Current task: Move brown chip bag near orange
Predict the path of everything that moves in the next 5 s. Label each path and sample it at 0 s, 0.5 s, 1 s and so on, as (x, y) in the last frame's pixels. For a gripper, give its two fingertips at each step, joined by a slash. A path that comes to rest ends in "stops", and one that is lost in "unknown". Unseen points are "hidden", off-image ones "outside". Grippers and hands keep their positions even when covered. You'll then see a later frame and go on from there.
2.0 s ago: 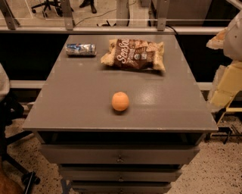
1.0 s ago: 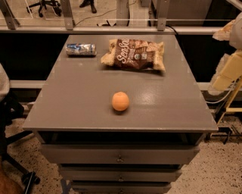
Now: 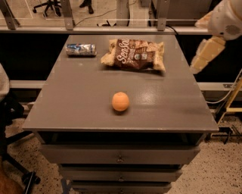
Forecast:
brown chip bag: (134, 55) (134, 55) (134, 55) (134, 55) (134, 55) (134, 55) (134, 55) (134, 53) (135, 52) (137, 49) (138, 49)
robot gripper: (193, 71)/(196, 25) (171, 67)/(174, 25) (151, 64)/(154, 25) (142, 63)/(145, 26) (137, 63)/(140, 29) (134, 63)/(137, 35) (132, 63)/(133, 40) (133, 58)/(134, 44) (134, 53)/(135, 48) (136, 47)/(137, 43) (136, 45)/(137, 42)

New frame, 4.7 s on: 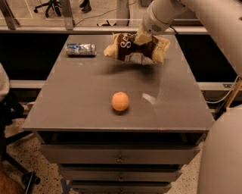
brown chip bag: (138, 48) (138, 49) (137, 50) (137, 52) (137, 55) (138, 60) (137, 65) (136, 69) (135, 72) (134, 75) (133, 79)
robot gripper: (136, 45)/(137, 42) (136, 45)/(137, 42) (134, 47)/(135, 43) (133, 49)/(134, 44) (132, 51)/(133, 47) (133, 56)/(134, 52) (133, 60)/(134, 56) (132, 64)/(133, 60) (131, 67)/(132, 63) (130, 70)/(131, 66) (130, 74)/(131, 70)

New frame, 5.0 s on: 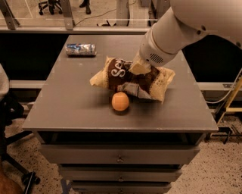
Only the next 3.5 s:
brown chip bag: (133, 79) (134, 81) (135, 83) (136, 85) (134, 86) (132, 88) stops
robot gripper: (130, 74)/(131, 70) (131, 77)/(132, 72) (133, 79)/(133, 74) (133, 83)/(135, 74) (132, 89)/(137, 70) (131, 96)/(139, 66) (136, 95)/(149, 61) (141, 91)/(157, 56)

